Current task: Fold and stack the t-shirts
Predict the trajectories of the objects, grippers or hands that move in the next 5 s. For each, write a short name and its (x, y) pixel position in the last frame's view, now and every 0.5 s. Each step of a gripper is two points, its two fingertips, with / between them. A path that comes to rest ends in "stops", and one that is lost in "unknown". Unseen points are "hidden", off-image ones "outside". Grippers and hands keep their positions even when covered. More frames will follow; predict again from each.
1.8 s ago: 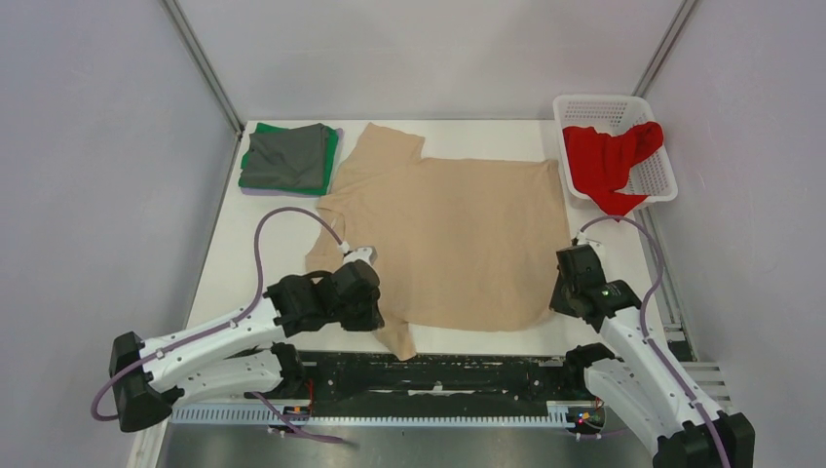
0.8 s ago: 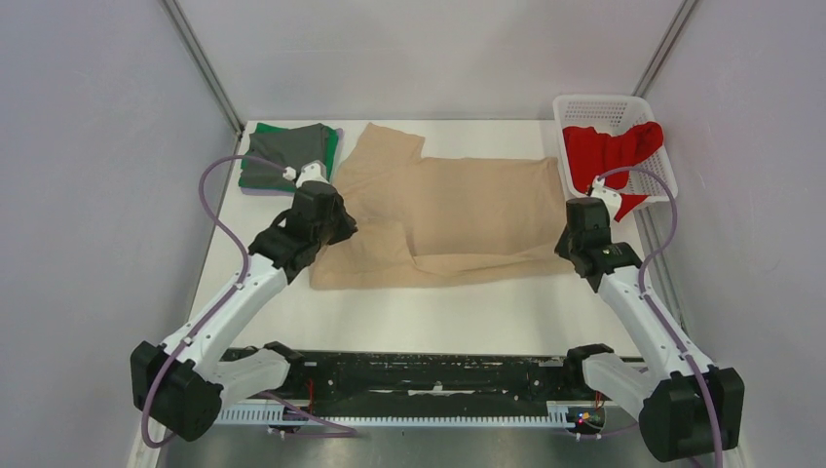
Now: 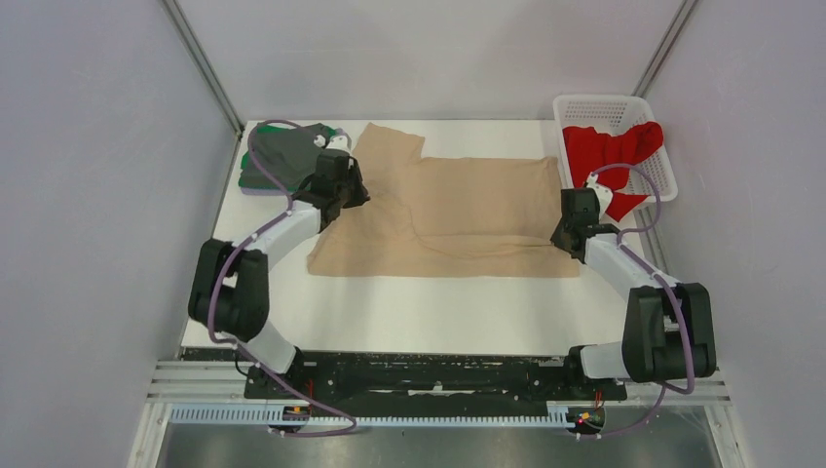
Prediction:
tan t-shirt: (434, 212) (434, 212) (434, 213) (432, 230) (431, 262) (432, 271) stops
robot's left gripper: (365, 191)/(365, 191) (341, 155)/(374, 146) (360, 228)/(389, 218) (359, 254)/(390, 245) (336, 292)/(369, 282) (329, 299)/(362, 288) (333, 249)/(367, 237) (346, 179)/(378, 168) (355, 163)/(381, 159) (367, 169)/(370, 169) (372, 185)/(372, 185)
robot's right gripper: (563, 240)/(567, 241) (554, 215)/(588, 232) (503, 242)/(536, 244) (507, 263)/(541, 265) (502, 303)/(535, 304) (505, 321)/(539, 320) (527, 250)/(564, 256) (524, 228)/(563, 235) (534, 223)/(571, 232) (541, 227)/(578, 238) (540, 201)/(573, 214)

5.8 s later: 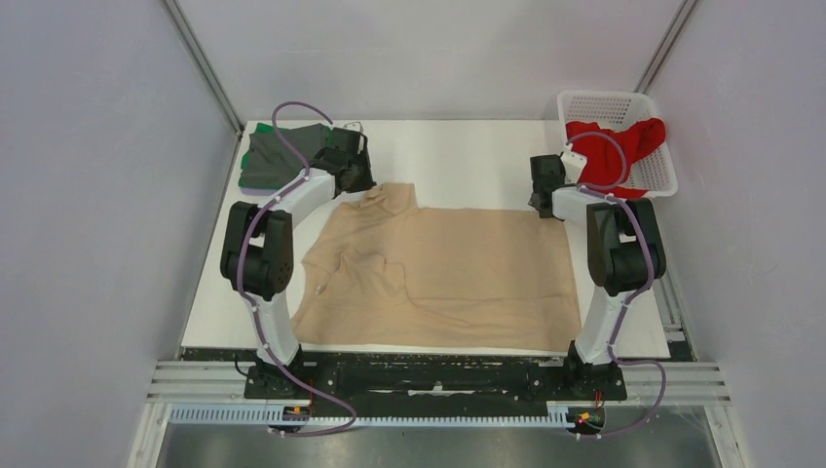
tan t-shirt: (434, 275) (434, 275) (435, 277) (435, 286) (436, 295) stops
robot's left gripper: (372, 185)/(372, 185) (369, 197)/(369, 197) (361, 203)/(361, 203) (339, 232)/(339, 232) (327, 253)/(327, 253) (328, 279)/(328, 279) (320, 299)/(348, 281) (353, 258)/(385, 246) (371, 266)/(403, 259) (389, 324)/(421, 333) (364, 299)/(395, 288)
robot's right gripper: (547, 203)/(563, 210) (560, 214)/(561, 214) (568, 215)/(568, 215) (573, 227)/(574, 227) (575, 235)/(575, 235) (571, 259)/(573, 260) (560, 257)/(595, 274) (546, 253)/(582, 265) (546, 254)/(582, 265) (547, 255)/(583, 265) (521, 259)/(555, 261)

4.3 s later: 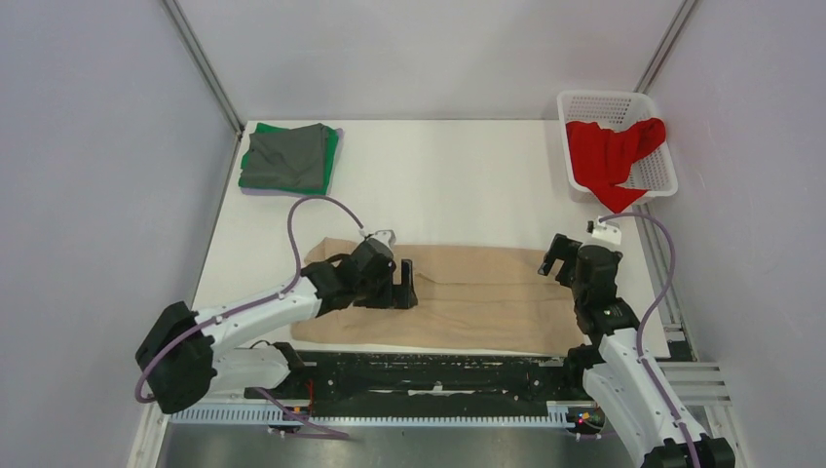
tan t-shirt: (436, 297) (437, 297) (443, 289) (457, 264) (459, 250) (441, 232) (441, 231) (441, 231) (442, 232) (442, 232) (438, 247)
robot's left gripper: (382, 300)/(416, 302) (368, 306)/(402, 303) (369, 289)/(395, 271) (395, 220)/(416, 199) (437, 162)/(455, 142) (441, 150)/(458, 131) (395, 163)/(425, 149) (360, 320)/(392, 312) (372, 328)/(391, 323) (393, 322)/(393, 322) (385, 351)/(385, 351)
robot's right gripper: (547, 254)/(583, 265) (537, 257)/(573, 264) (494, 274)/(523, 270) (482, 285)/(509, 279) (448, 306)/(472, 294) (422, 282)/(449, 270) (463, 286)/(493, 275) (472, 328)/(498, 313) (471, 337)/(490, 324) (476, 335)/(483, 331) (476, 358)/(476, 358)

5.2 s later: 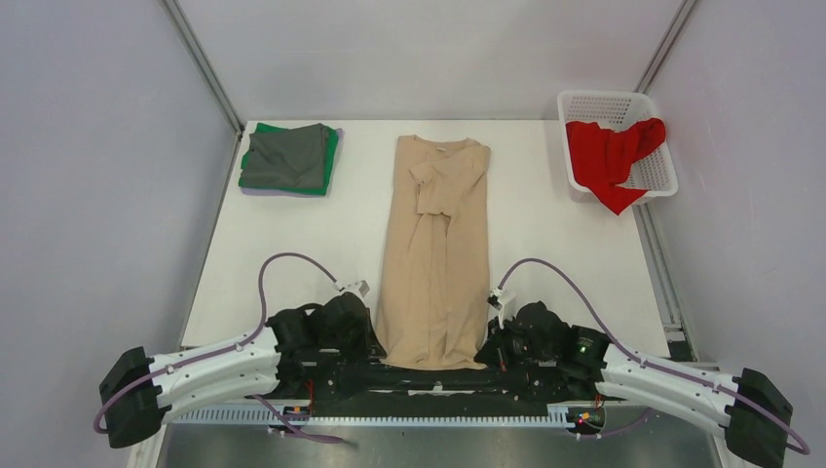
tan t-shirt: (435, 255) (436, 251) (437, 231) (437, 219) (439, 210) stops
robot's left gripper: (384, 354)/(384, 354) (392, 341)/(392, 341) (401, 293)/(401, 293) (402, 254)/(402, 254) (404, 215)/(404, 215) (402, 208)/(402, 208) (385, 205)/(413, 194) (370, 233)/(399, 222) (363, 259)/(392, 247) (362, 270)/(391, 258) (381, 267)/(396, 260)
robot's right gripper: (475, 360)/(475, 360) (471, 340)/(471, 340) (467, 301)/(467, 300) (469, 257)/(469, 257) (477, 224)/(477, 224) (478, 215)/(478, 215) (466, 206)/(495, 201) (460, 231)/(487, 220) (445, 224)/(471, 214) (460, 217)/(487, 211) (476, 260)/(504, 256)

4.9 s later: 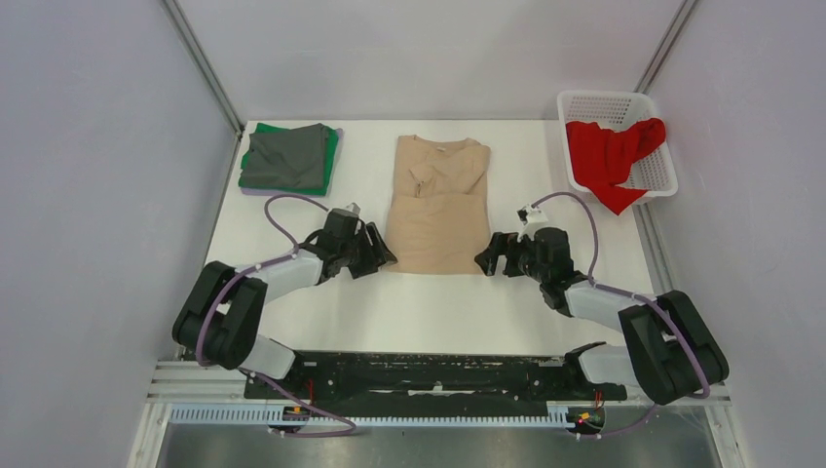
tan t-shirt: (439, 206) (439, 206) (440, 206) (437, 217) (432, 231) (416, 257) (414, 238) (415, 228) (413, 220) stops
robot's left gripper: (378, 268)/(396, 260) (391, 264)/(391, 264) (392, 264)/(392, 264) (391, 266)/(391, 266) (385, 295)/(385, 295) (374, 315)/(374, 315) (366, 274)/(366, 274) (359, 223)/(359, 223) (359, 194)/(359, 194) (349, 197)/(376, 183) (348, 223)/(376, 208)
robot's right gripper: (475, 257)/(504, 253) (472, 266)/(497, 262) (478, 264)/(499, 267) (490, 271)/(490, 271) (482, 297)/(482, 297) (469, 313)/(470, 313) (478, 267)/(478, 267) (479, 210)/(479, 210) (469, 179)/(469, 179) (447, 178)/(476, 176) (460, 208)/(487, 203)

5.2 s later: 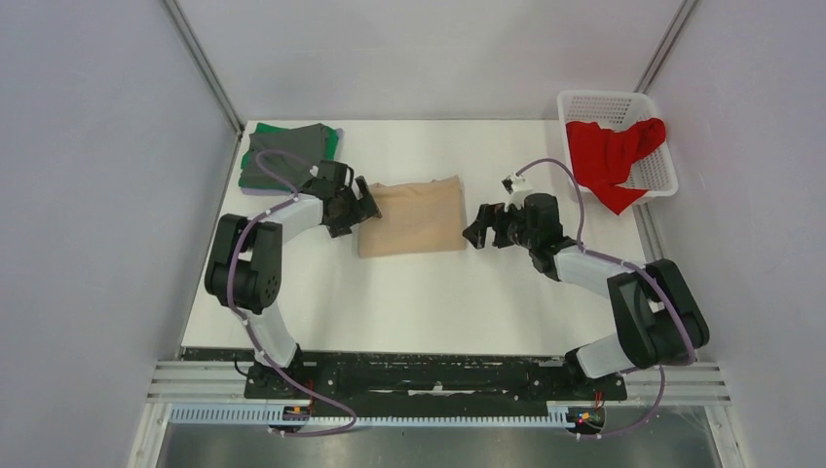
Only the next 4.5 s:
tan t-shirt: (412, 217) (408, 213) (405, 209) (372, 182) (335, 153) (319, 138) (307, 145) (297, 155) stops
robot's left gripper: (352, 229)/(379, 215) (375, 217)/(387, 212) (373, 199)/(373, 199) (333, 156)/(333, 156) (309, 118)/(309, 118) (303, 104)/(303, 104) (277, 119)/(277, 119) (251, 139)/(252, 139) (224, 147)/(256, 141) (233, 151)/(264, 132)
robot's right gripper: (464, 231)/(491, 225) (488, 243)/(520, 236) (497, 243)/(531, 237) (504, 237)/(540, 233) (506, 237)/(541, 233) (506, 236)/(541, 233) (506, 238)/(541, 235) stops

